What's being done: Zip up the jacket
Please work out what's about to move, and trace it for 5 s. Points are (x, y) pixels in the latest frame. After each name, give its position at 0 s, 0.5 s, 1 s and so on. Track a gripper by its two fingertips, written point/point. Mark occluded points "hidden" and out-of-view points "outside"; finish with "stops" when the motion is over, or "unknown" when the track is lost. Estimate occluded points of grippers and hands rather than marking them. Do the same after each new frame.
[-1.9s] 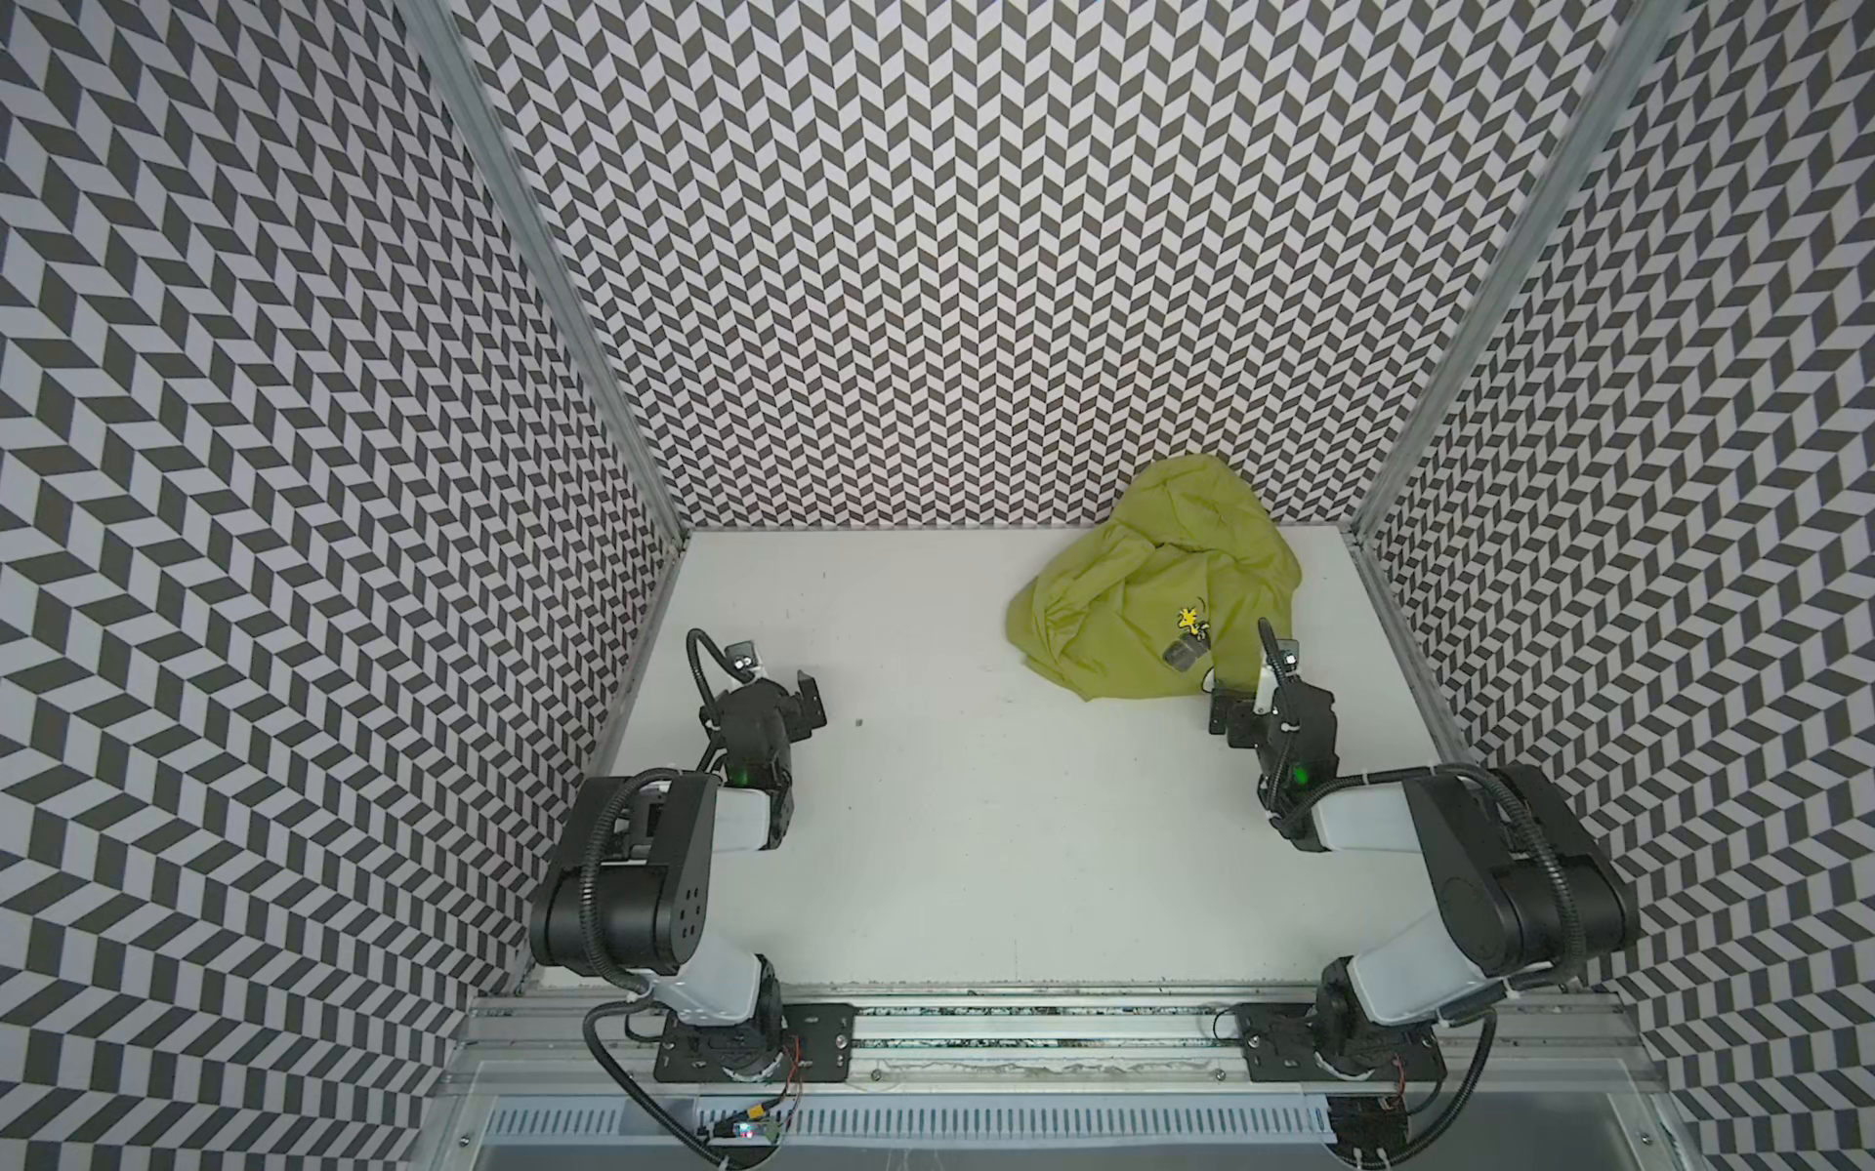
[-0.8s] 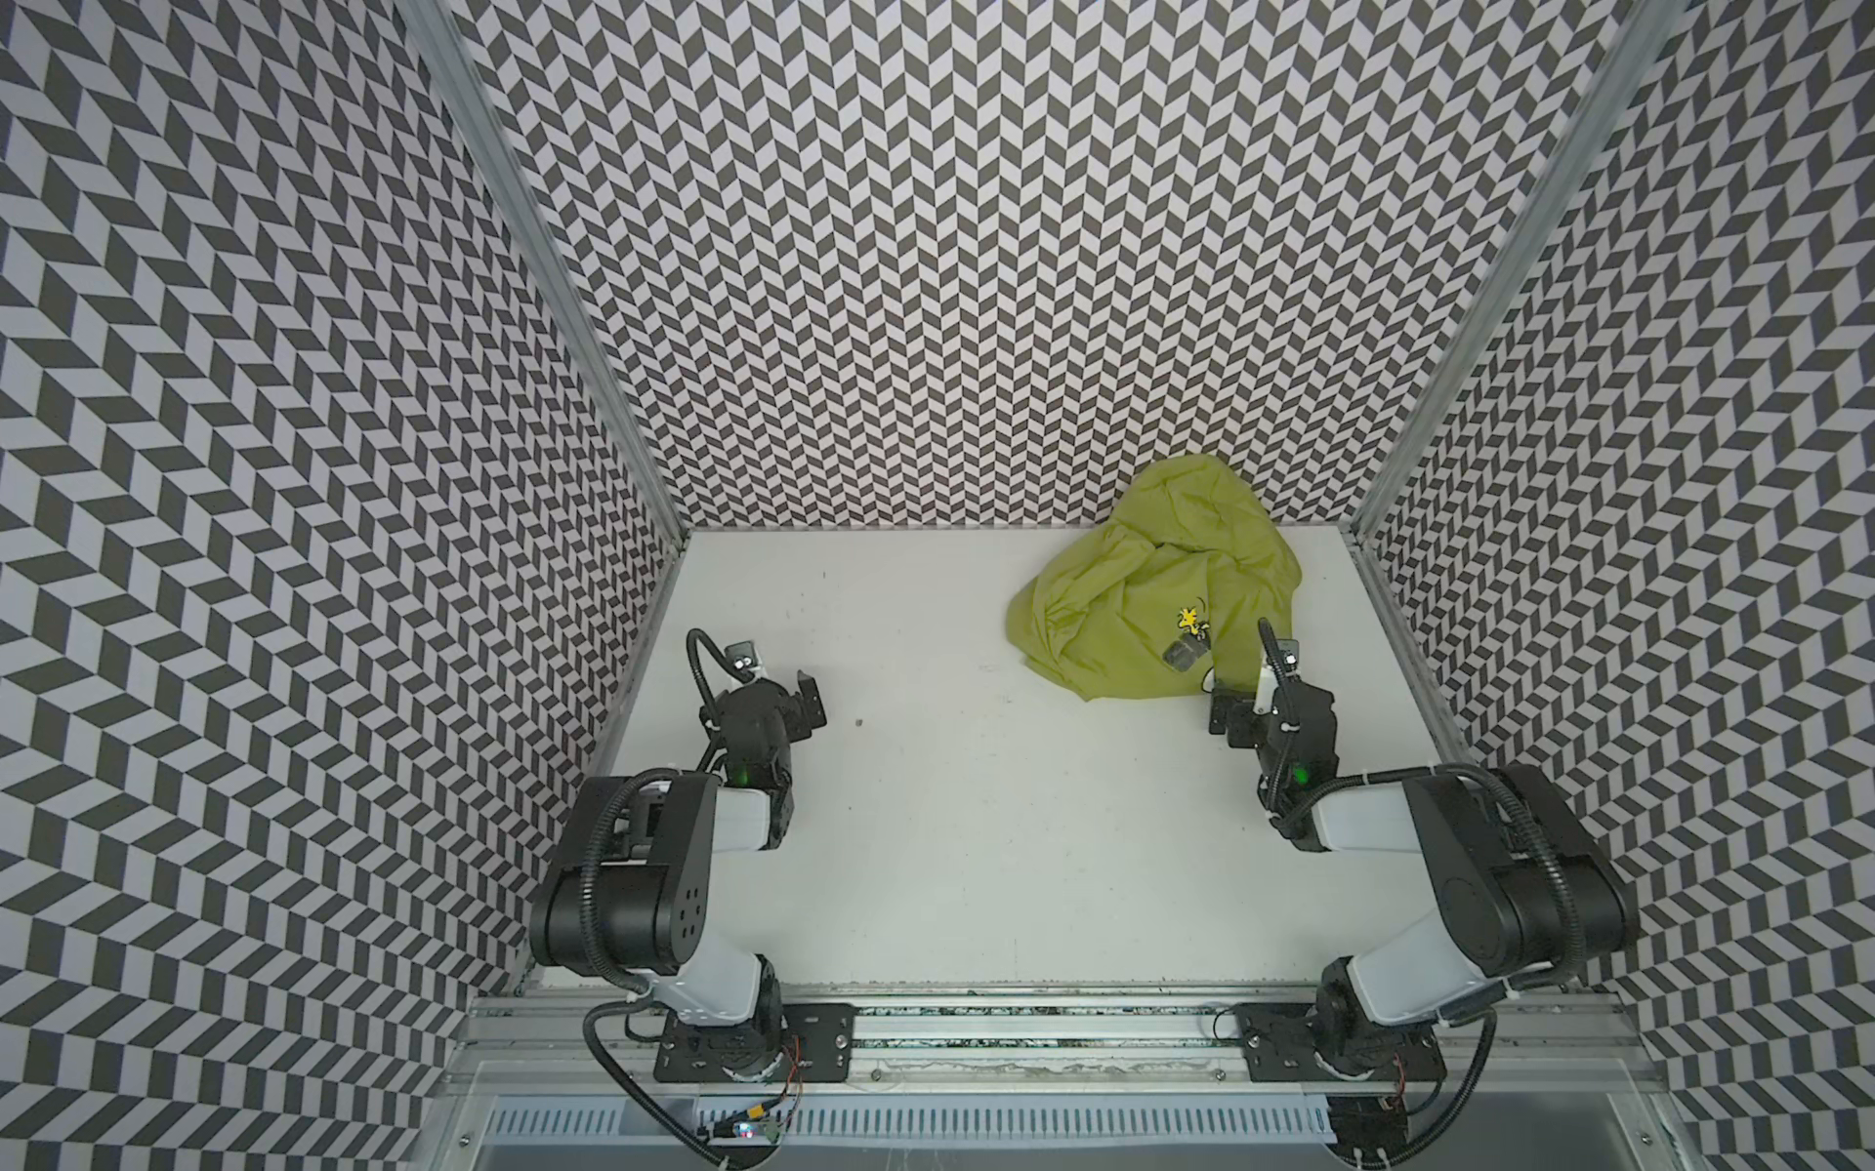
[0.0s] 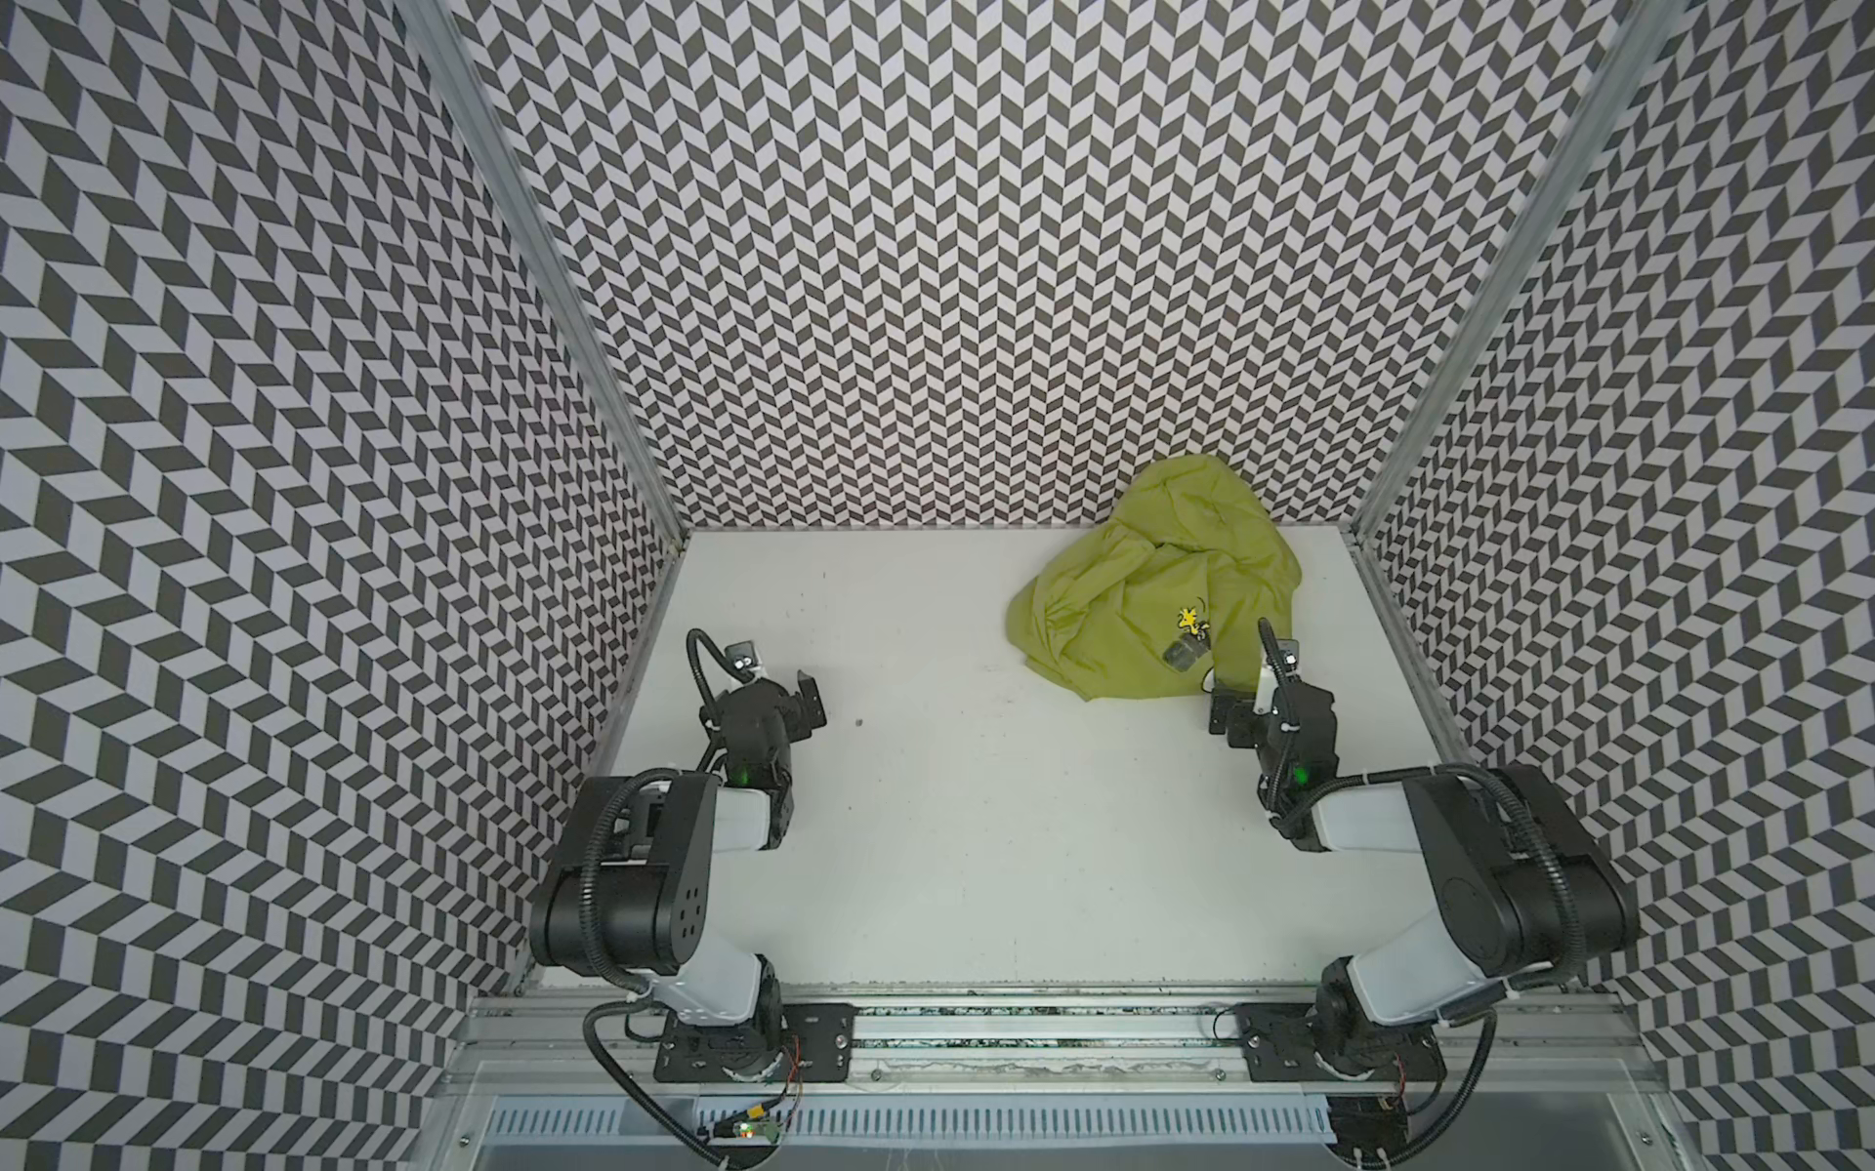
green jacket with patterned lining: (1160, 591) (1160, 591) (1160, 591) (1154, 592) (1146, 593) (1138, 594) (1138, 674) (1153, 718) (1158, 722) (1160, 721) (1140, 696)
robot's left gripper: (732, 693)/(800, 675) (700, 664)/(771, 633) (774, 677)/(812, 632) (889, 707)/(934, 667) (866, 682)/(908, 640) (825, 657)/(867, 610) (850, 657)/(890, 610) (932, 690)/(974, 649) (983, 672)/(1022, 634) (1032, 626)/(1032, 626) (931, 460)/(931, 460)
robot's right gripper: (1223, 682)/(1295, 684) (1260, 647)/(1336, 663) (1220, 645)/(1261, 671) (1073, 617)/(1114, 637) (1051, 593)/(1071, 607) (999, 601)/(999, 601) (1274, 625)/(1274, 625) (1271, 684)/(1317, 721) (1168, 744)/(1247, 752) (1157, 760)/(1204, 752) (1175, 636)/(1175, 636)

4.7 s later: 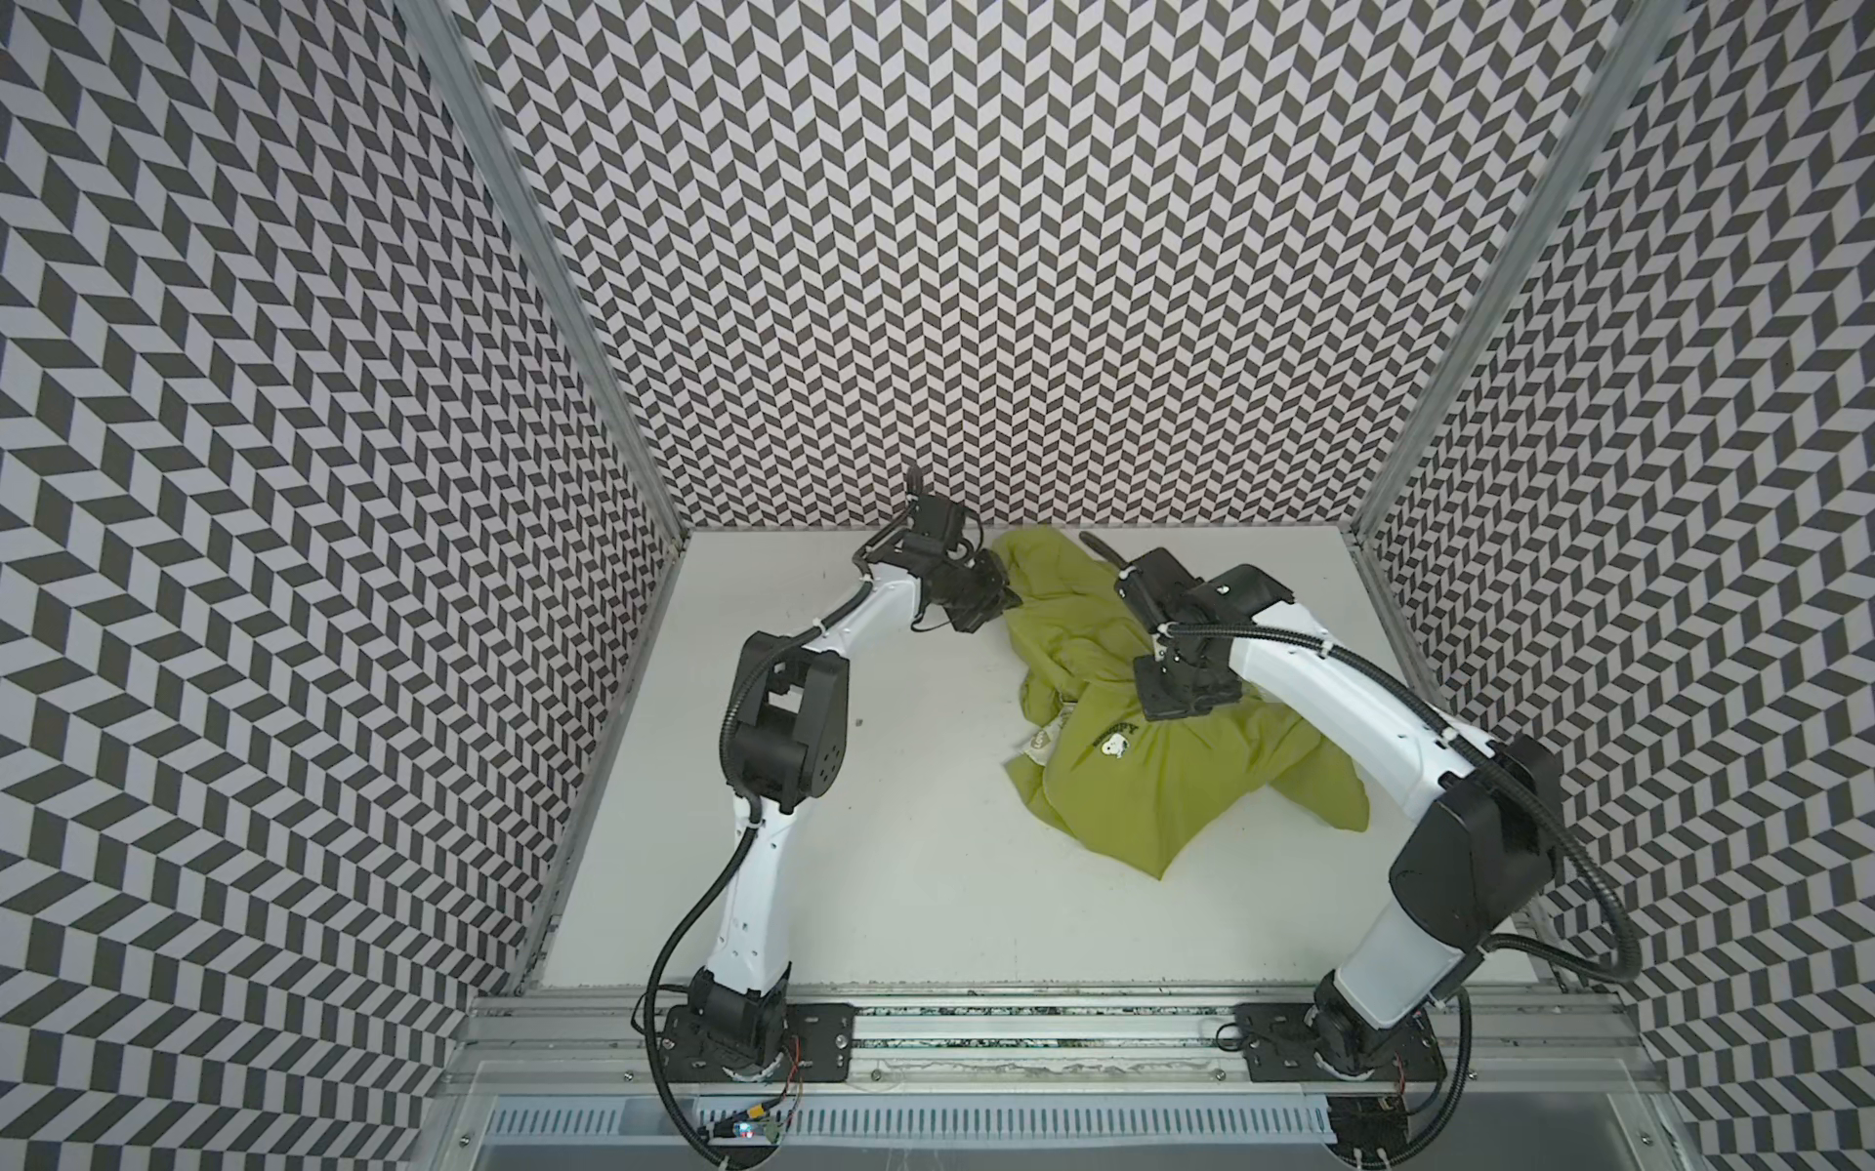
green jacket with patterned lining: (1160, 720) (1127, 680) (1093, 641) (1056, 623) (990, 660) (964, 667) (964, 664) (960, 659) (956, 654) (924, 666) (893, 682)
robot's left gripper: (1020, 597)/(1020, 597) (905, 391)/(905, 391) (885, 326)/(885, 325) (880, 393)/(880, 392) (781, 482)/(786, 475) (765, 550)/(798, 500) (811, 758)/(835, 706) (833, 740)/(852, 688) (855, 668)/(856, 667) (768, 548)/(769, 548) (728, 536)/(728, 535)
robot's right gripper: (1170, 704)/(1170, 704) (1181, 586)/(1181, 586) (1245, 521)/(1245, 521) (1221, 500)/(1221, 500) (1107, 526)/(1150, 546) (1125, 640)/(1170, 651) (1064, 815)/(1111, 799) (1021, 869)/(1066, 841) (1047, 820)/(1047, 820) (1070, 767)/(1070, 767) (1073, 808)/(1073, 808)

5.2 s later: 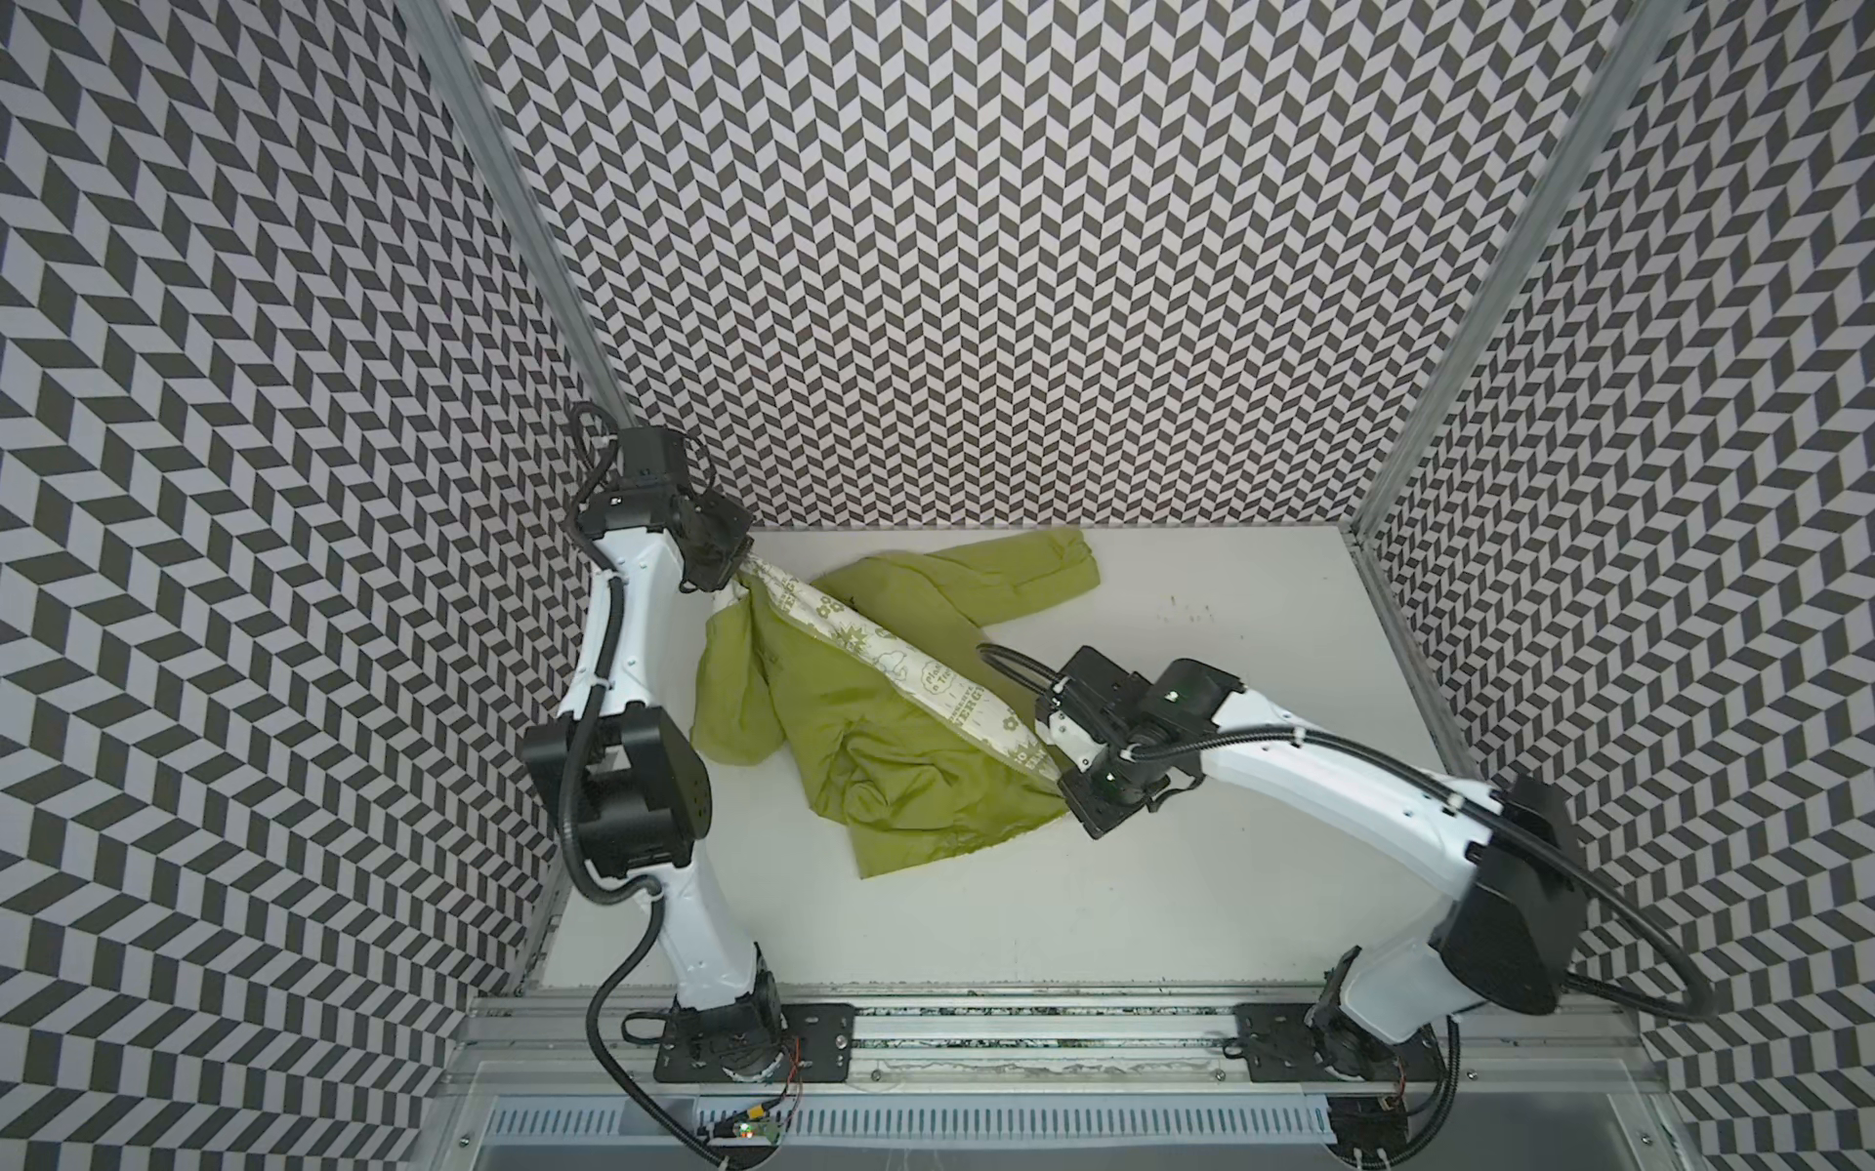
green jacket with patterned lining: (891, 688) (892, 694) (899, 693) (907, 691) (952, 688) (1006, 693) (1021, 692) stops
robot's left gripper: (745, 547)/(747, 544) (702, 581)/(727, 531) (759, 732)/(789, 673) (760, 678)/(783, 632) (883, 585)/(909, 554) (942, 582)/(976, 544) (856, 656)/(901, 619) (875, 820)/(917, 774) (912, 751)/(958, 726) (973, 770)/(1023, 763) (994, 797)/(994, 796)
robot's right gripper: (1078, 816)/(1080, 814) (1071, 743)/(1118, 733) (1040, 708)/(1086, 715) (1059, 730)/(1059, 730) (1101, 787)/(1101, 787) (1090, 775)/(1133, 776) (1036, 713)/(1083, 707) (1028, 747)/(1074, 735) (1010, 585)/(1056, 582) (994, 593)/(1044, 586) (1032, 596)/(1073, 598)

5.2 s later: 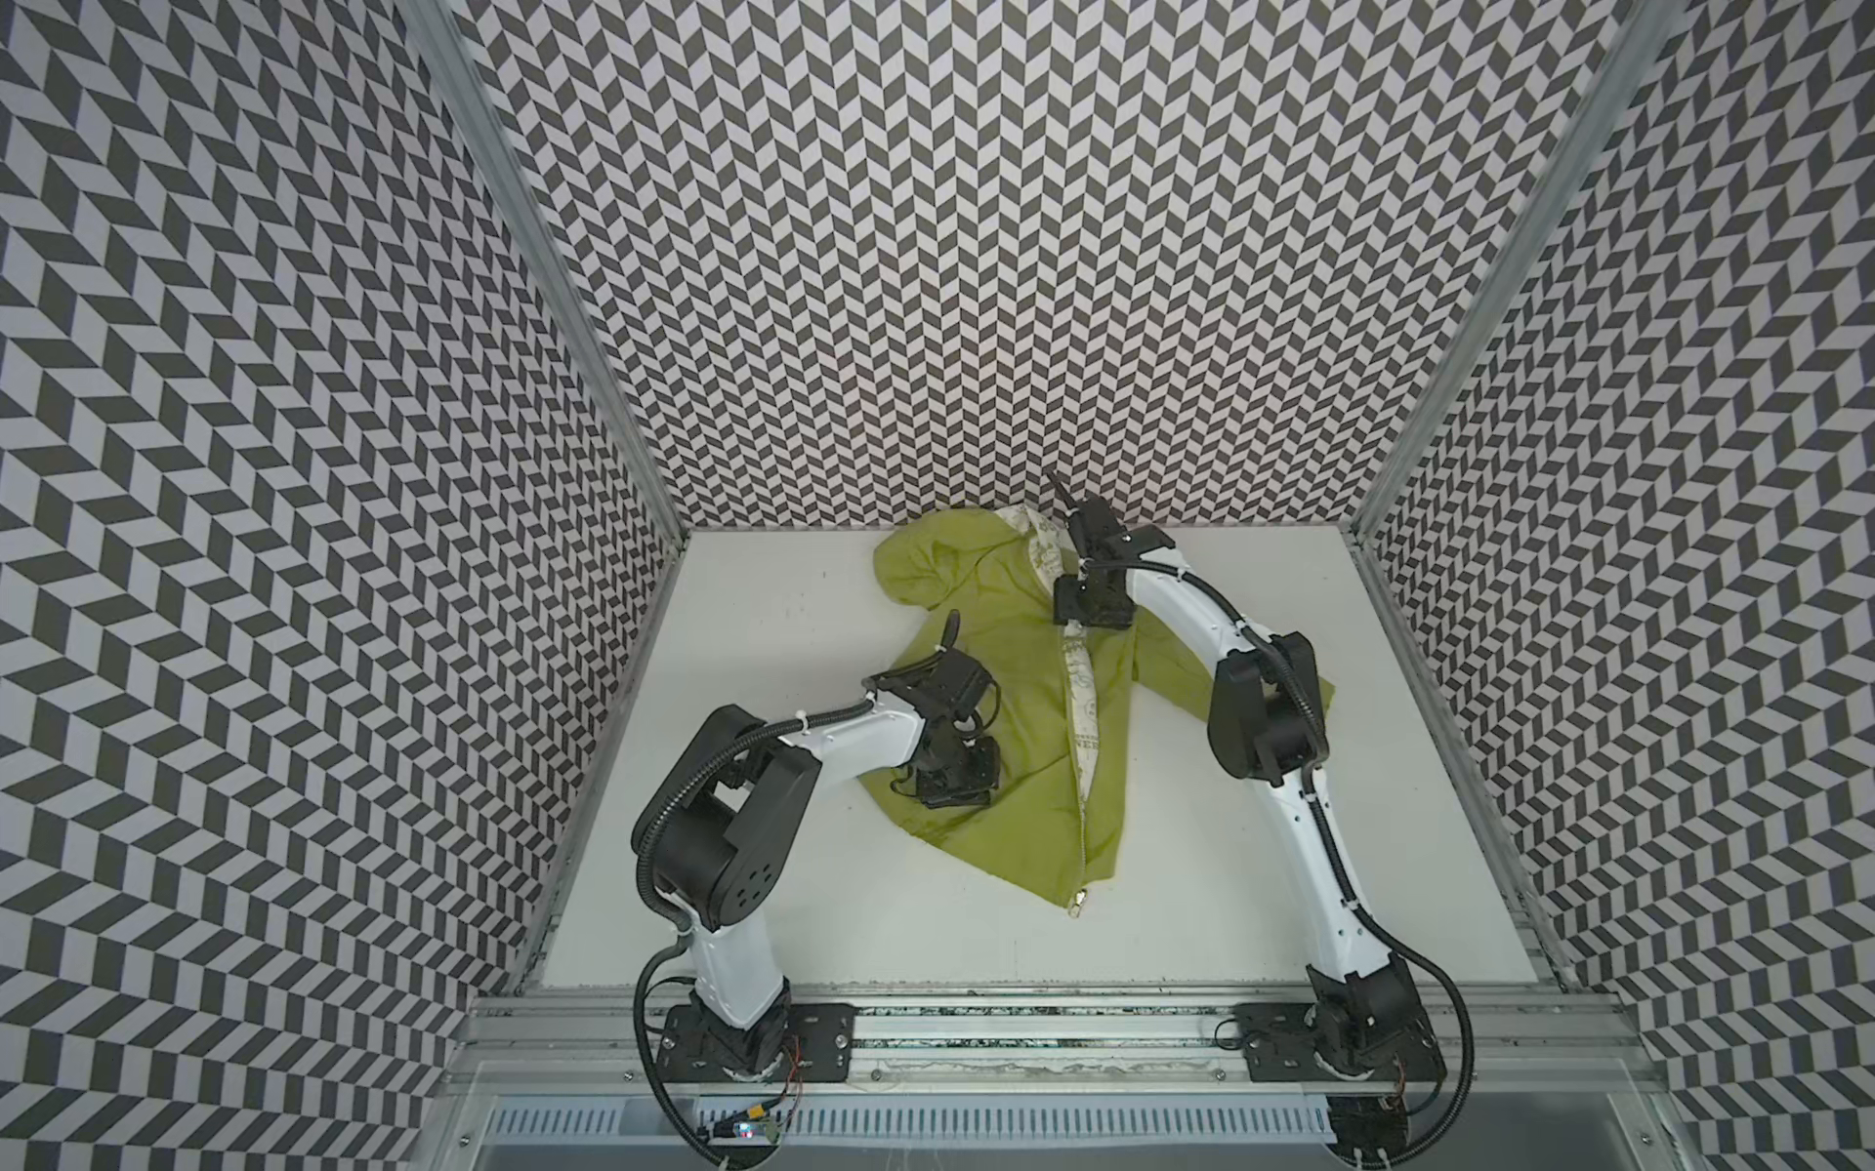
green jacket with patterned lining: (1037, 694) (1069, 691) stops
robot's left gripper: (987, 800)/(987, 799) (980, 798)/(980, 798) (964, 773)/(1016, 767) (988, 819)/(1001, 821) (933, 732)/(933, 732) (876, 756)/(876, 756) (867, 706)/(868, 706) (876, 710)/(876, 709) (884, 708)/(885, 708) (962, 738)/(962, 738) (968, 733)/(969, 732)
robot's right gripper: (1063, 610)/(1101, 614) (1152, 598)/(1184, 608) (1103, 614)/(1142, 623) (1123, 674)/(1133, 676) (1081, 636)/(1081, 636) (1050, 641)/(1064, 648) (1019, 682)/(1055, 692) (963, 724)/(995, 744) (961, 713)/(970, 722) (1043, 705)/(1043, 705) (1047, 683)/(1048, 683)

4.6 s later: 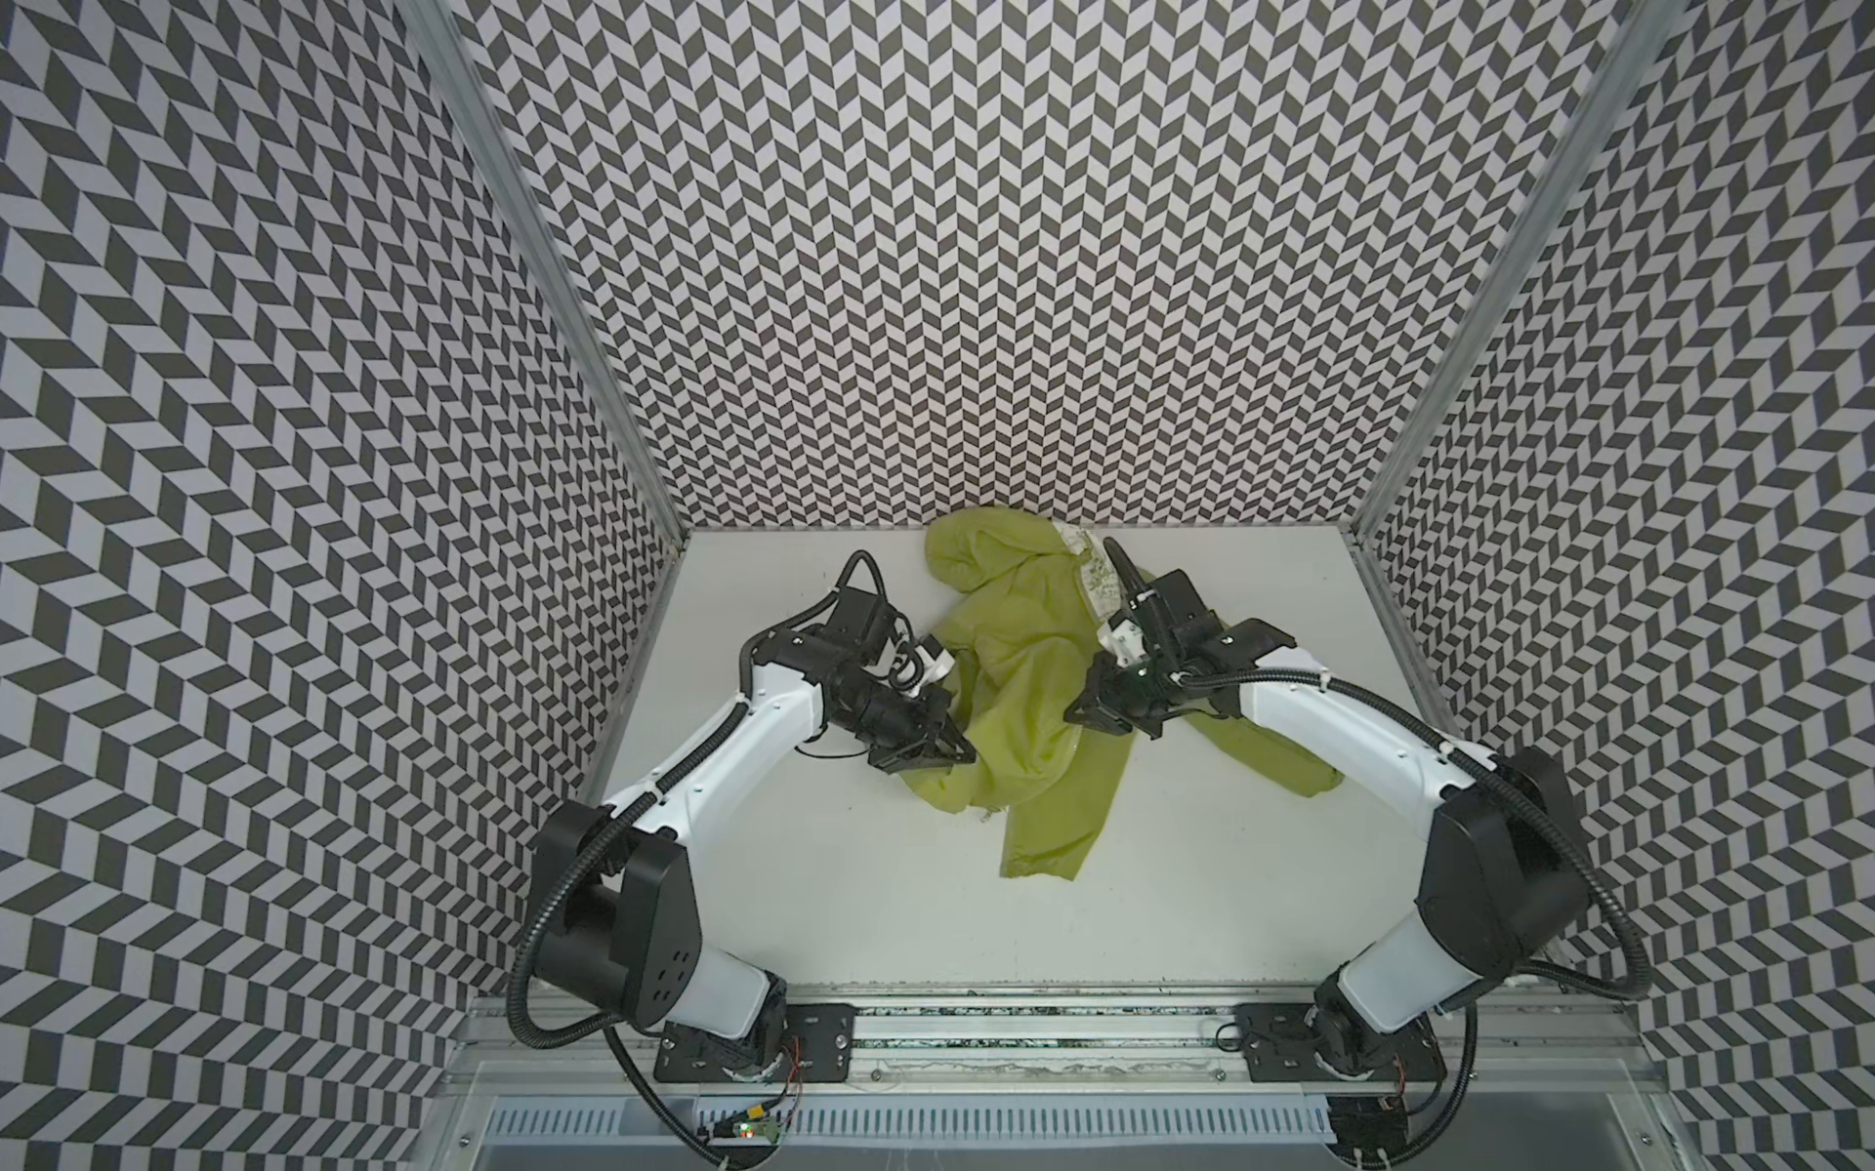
robot's left gripper: (974, 757)/(974, 757) (951, 722)/(959, 718) (868, 699)/(922, 677) (902, 842)/(953, 823) (927, 823)/(975, 811) (980, 812)/(1006, 808) (1007, 801)/(1008, 801) (1058, 695)/(1058, 695) (1085, 642)/(1085, 642) stops
robot's right gripper: (1066, 718)/(1066, 718) (1036, 674)/(1049, 679) (1053, 695)/(1088, 708) (1042, 729)/(1077, 742) (1051, 742)/(1086, 756) (1056, 743)/(1091, 757) (1076, 725)/(1109, 741) (1121, 663)/(1141, 697) (1085, 634)/(1093, 691) (1061, 584)/(1053, 650) (1076, 580)/(1069, 622)

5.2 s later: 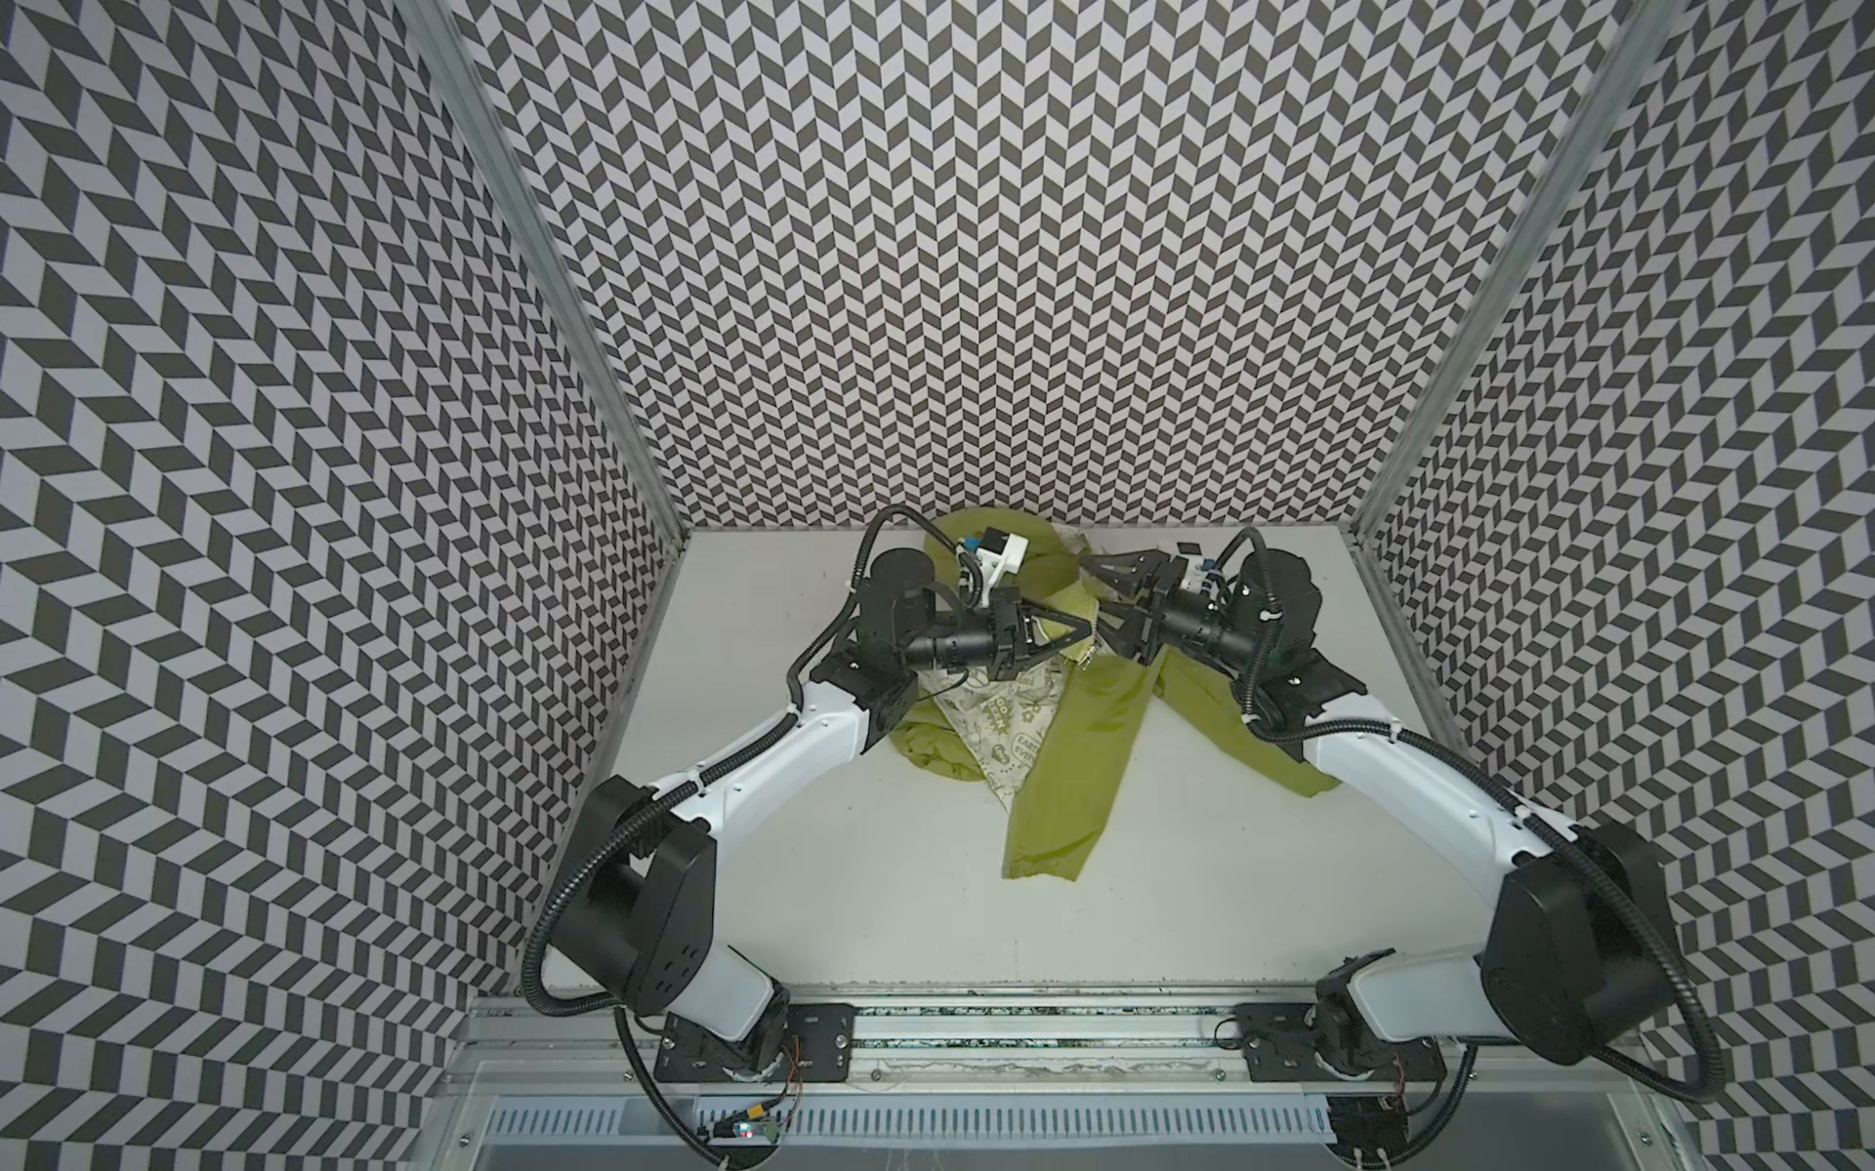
robot's left gripper: (1093, 631)/(1093, 630) (1094, 627)/(1094, 627) (1095, 631)/(1100, 621) (1102, 645)/(1104, 641) (1101, 641)/(1104, 636) (1098, 647)/(1101, 641) (1098, 645)/(1098, 645) (988, 641)/(988, 641) (946, 648)/(946, 648) (944, 631)/(944, 631) (948, 633)/(948, 633)
robot's right gripper: (1080, 568)/(1074, 603) (1077, 584)/(1076, 589) (1077, 577)/(1077, 577) (1076, 585)/(1076, 585) (1077, 588)/(1077, 588) (1079, 588)/(1079, 588) (1085, 591)/(1085, 599) (1124, 756)/(1148, 784) (1041, 883)/(1066, 904) (987, 882)/(1009, 904) (1014, 861)/(1031, 884)

